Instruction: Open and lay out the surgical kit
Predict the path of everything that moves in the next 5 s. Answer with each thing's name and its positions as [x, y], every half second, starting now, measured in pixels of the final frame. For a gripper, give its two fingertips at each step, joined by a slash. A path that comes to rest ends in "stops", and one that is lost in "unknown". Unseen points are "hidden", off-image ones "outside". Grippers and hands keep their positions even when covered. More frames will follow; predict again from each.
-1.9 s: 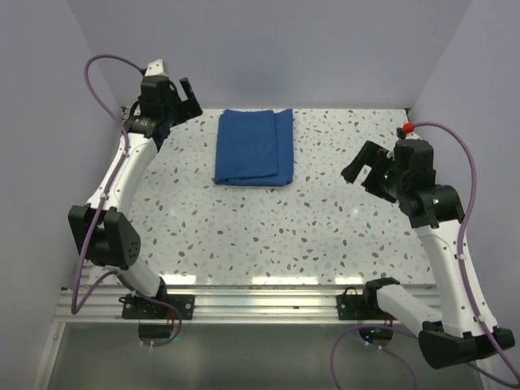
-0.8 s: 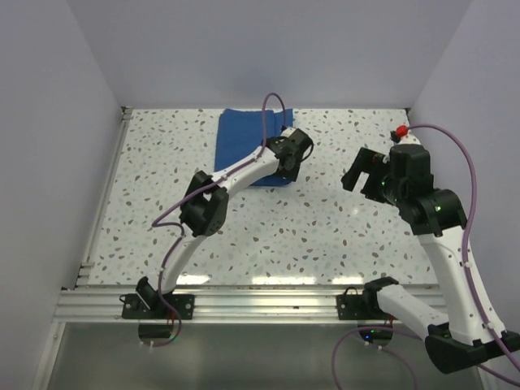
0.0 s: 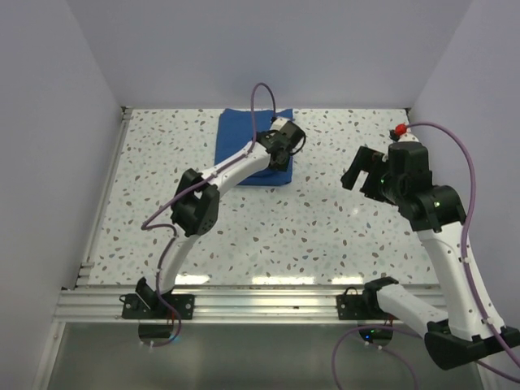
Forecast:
blue surgical drape: [254, 148] [254, 148] [254, 148] [225, 146] [225, 149] [225, 149] [225, 149] [261, 153] stops
robot's left gripper: [253, 161]/[274, 165] [256, 163]/[277, 168] [265, 164]/[265, 164] [149, 145]/[172, 131] [160, 199]/[183, 186] [166, 196]/[187, 183] [164, 196]/[185, 183] [172, 193]/[193, 181] [175, 194]/[198, 181] [176, 186]/[197, 173] [167, 203]/[189, 190]
robot's right gripper: [343, 178]/[373, 188] [340, 176]/[369, 186] [337, 172]/[366, 182] [271, 151]/[299, 153] [222, 171]/[247, 171] [234, 172]/[236, 173] [264, 161]/[265, 161] [350, 181]/[373, 194] [349, 148]/[369, 164] [347, 136]/[357, 144] [362, 131]/[372, 141]

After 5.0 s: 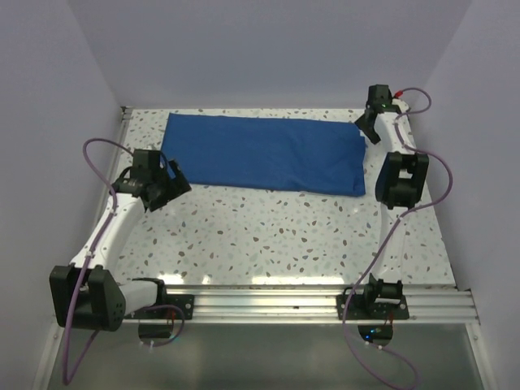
blue surgical drape: [263, 154] [263, 154] [263, 154] [263, 154] [261, 157] [261, 188] [262, 199] [262, 204] [262, 205] [260, 204] [261, 201]
steel instrument tray: hidden hidden hidden hidden [263, 160] [261, 170] [261, 173] [261, 173] [261, 173] [261, 172] [263, 168]
robot's left gripper: [167, 202]/[189, 189] [164, 210]/[186, 196] [161, 211]/[185, 197] [161, 203]/[185, 190] [164, 193]/[187, 179] [165, 202]/[184, 183] [164, 225]/[182, 206] [168, 236]/[181, 225] [185, 233]/[185, 233] [189, 244]/[189, 244] [193, 236]/[193, 236]
robot's right gripper: [362, 130]/[372, 140] [362, 140]/[364, 143] [363, 141]/[363, 141] [345, 126]/[345, 126] [293, 201]/[293, 201] [342, 257]/[342, 257] [334, 261]/[362, 264] [314, 214]/[343, 222] [352, 177]/[375, 192] [359, 183]/[359, 183] [357, 160]/[357, 160]

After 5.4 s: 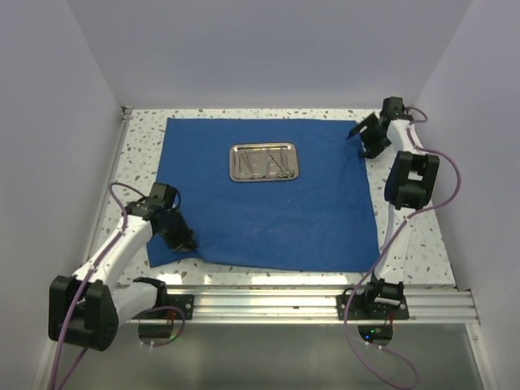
robot's left gripper: [195, 248]/[198, 246] [179, 212]/[204, 197] [214, 137]/[214, 137] [238, 153]/[252, 150] [255, 148]/[265, 147] [256, 160]/[262, 160] [261, 169]/[266, 169] [259, 178]/[263, 177] [259, 175]/[266, 175] [260, 176]/[260, 176] [254, 175]/[254, 175]
robot's right gripper: [349, 142]/[360, 156] [357, 143]/[373, 164] [319, 170]/[338, 184] [326, 186]/[344, 193] [326, 195]/[344, 201] [328, 194]/[346, 199] [330, 202]/[348, 207] [330, 207]/[348, 211] [331, 206]/[348, 211] [331, 206]/[349, 210] [330, 201]/[347, 205]

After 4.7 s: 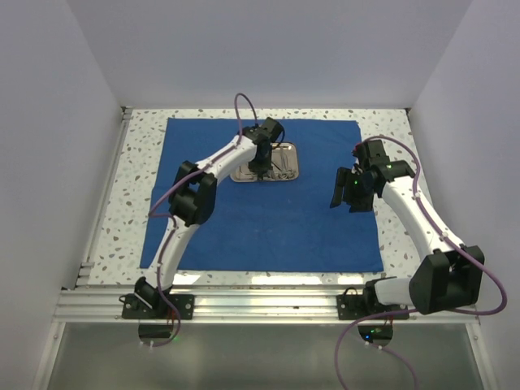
steel scalpel handle: hidden [245, 165] [225, 187] [206, 222] [210, 225] stops
steel scalpel handle: hidden [268, 164] [268, 164] [268, 164] [268, 164] [268, 164] [268, 164] [268, 164] [268, 164] [267, 160] [262, 148]
robot's left gripper: [260, 174]/[260, 174] [248, 176]/[248, 176] [224, 202]/[224, 202] [205, 233]/[207, 234] [203, 210]/[230, 213] [198, 212]/[224, 213] [190, 214]/[216, 215] [188, 218]/[214, 219] [186, 219]/[211, 221] [187, 218]/[212, 219] [188, 209]/[214, 210]
robot's right gripper: [332, 206]/[349, 210] [329, 201]/[345, 205] [328, 200]/[344, 204] [327, 200]/[344, 205] [291, 160]/[306, 163] [272, 160]/[275, 160] [272, 169]/[278, 170] [270, 177]/[275, 176] [270, 176]/[270, 176] [270, 175]/[270, 175] [263, 156]/[263, 156]

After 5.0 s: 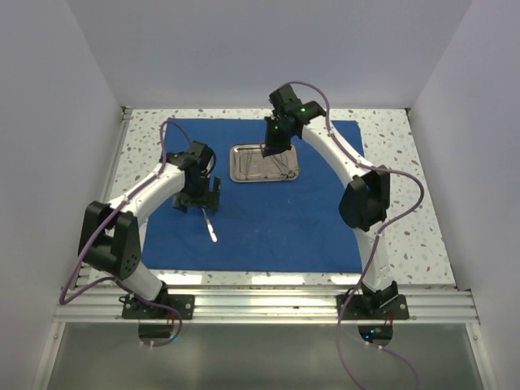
steel scalpel handle: [263, 144] [246, 205] [241, 222] [241, 222] [237, 224] [226, 231] stops
robot's left gripper: [188, 211]/[213, 212] [174, 163]/[202, 158] [182, 179]/[208, 174] [183, 179]/[209, 174] [180, 181]/[207, 175] [180, 184]/[206, 178] [177, 181]/[204, 176] [178, 181]/[204, 175] [178, 182]/[204, 175] [178, 183]/[204, 176] [164, 170]/[192, 162]
robot's right gripper: [264, 155]/[264, 155] [226, 206]/[226, 206] [236, 208]/[236, 208] [260, 221]/[260, 221] [245, 220]/[245, 220] [219, 226]/[219, 226] [241, 226]/[241, 226] [248, 226]/[248, 226] [234, 239]/[234, 239] [228, 241]/[237, 237] [234, 235]/[244, 231]

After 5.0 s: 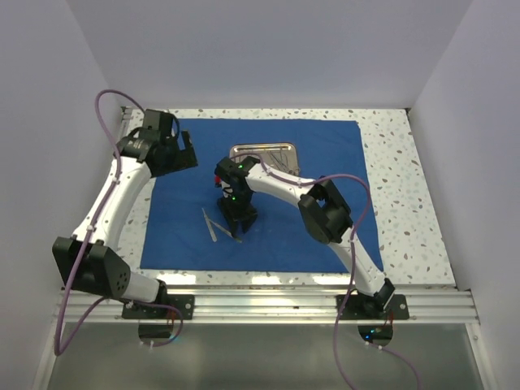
steel scalpel handle: [210, 225] [206, 226] [201, 228] [197, 230] stops
steel scalpel handle: [224, 231] [219, 231] [210, 232] [200, 236] [195, 238] stops
robot's left gripper: [165, 172]/[193, 165] [156, 164]/[185, 155] [155, 166]/[184, 156] [155, 166]/[184, 157] [187, 139]/[215, 133] [248, 148]/[272, 149] [253, 180]/[270, 183] [258, 178]/[272, 179] [261, 178]/[261, 178] [258, 175]/[258, 175] [254, 164]/[254, 164]
robot's right gripper: [234, 235]/[244, 231] [231, 241]/[237, 239] [220, 246]/[220, 246] [194, 250]/[213, 242] [242, 211]/[265, 206] [288, 197]/[312, 193] [318, 193]/[340, 193] [322, 202]/[342, 202] [325, 202]/[340, 203] [325, 202]/[338, 203] [326, 202]/[336, 202]

